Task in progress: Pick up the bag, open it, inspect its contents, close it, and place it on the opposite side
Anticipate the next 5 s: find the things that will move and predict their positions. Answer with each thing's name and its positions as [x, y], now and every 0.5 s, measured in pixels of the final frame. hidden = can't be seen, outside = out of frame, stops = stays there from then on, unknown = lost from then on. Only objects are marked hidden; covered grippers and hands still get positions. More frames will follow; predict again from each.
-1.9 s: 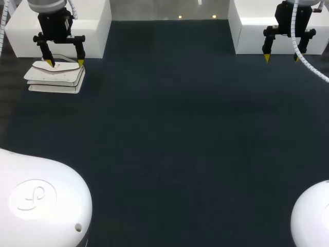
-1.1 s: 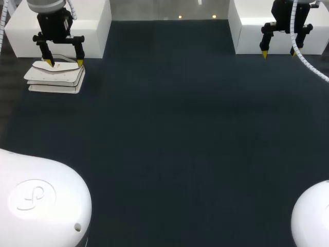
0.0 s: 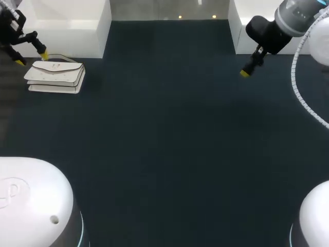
white handbag: [56, 76] [56, 76] [56, 76] [56, 76] [56, 76] [56, 76] [56, 76] [56, 76] [57, 77] [60, 79] [63, 81]
robot's left gripper: [33, 58] [25, 57] [24, 55] [23, 55] [21, 56] [18, 59] [19, 68] [24, 70] [27, 71] [31, 70] [36, 73]
robot's right gripper: [250, 64] [245, 75] [242, 81] [236, 80] [233, 79] stops

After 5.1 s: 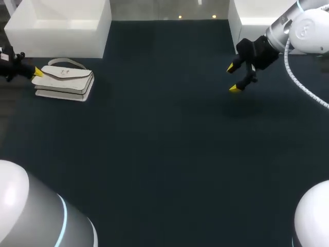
white handbag: [64, 82] [73, 86] [86, 96] [97, 104] [99, 104] [105, 103] [122, 101] [142, 102] [156, 100] [164, 98] [168, 96]
robot's left gripper: [38, 75] [48, 80] [61, 86] [71, 93] [72, 95] [79, 98] [96, 95] [116, 97] [131, 95] [139, 93] [143, 92]

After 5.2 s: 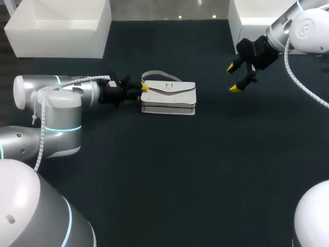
white handbag: [169, 96] [169, 96] [169, 96] [170, 96] [176, 95] stops
robot's left gripper: [143, 91] [141, 89] [144, 89] [145, 88] [152, 88] [150, 87] [144, 80] [136, 70] [132, 58] [130, 54] [130, 58]
robot's right gripper: [232, 79] [232, 79] [232, 79] [232, 79] [232, 79] [232, 79] [232, 79] [227, 72] [219, 68] [213, 68] [211, 72]

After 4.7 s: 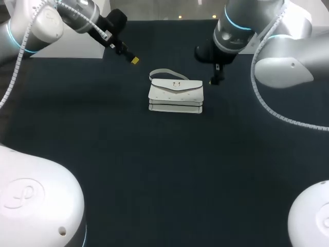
robot's left gripper: [130, 53] [130, 56] [136, 53] [140, 57] [144, 56] [149, 59] [152, 62] [151, 63] [153, 64] [154, 65] [157, 67]
robot's right gripper: [212, 69] [211, 72] [208, 72] [202, 81] [201, 88] [198, 95] [195, 95] [193, 96] [194, 96] [193, 97] [191, 98]

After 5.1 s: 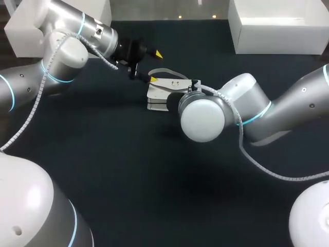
robot's left gripper: [157, 67] [158, 73] [160, 80] [162, 84] [163, 84] [165, 81] [164, 72] [162, 66] [163, 70] [167, 72] [168, 71]

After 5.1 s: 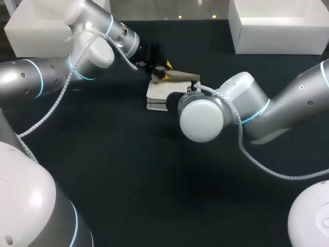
white handbag: [173, 91] [173, 90] [173, 87] [173, 82] [173, 79] [172, 80] [171, 80] [171, 80] [171, 78] [170, 76] [170, 75]
robot's left gripper: [168, 71] [168, 71] [168, 68] [169, 59] [167, 54] [164, 55] [165, 56] [163, 54] [162, 52] [162, 50] [163, 47]
robot's right gripper: [190, 98] [190, 98] [190, 98] [192, 89] [195, 83] [198, 73] [195, 69] [192, 63] [188, 65] [187, 69] [188, 73]

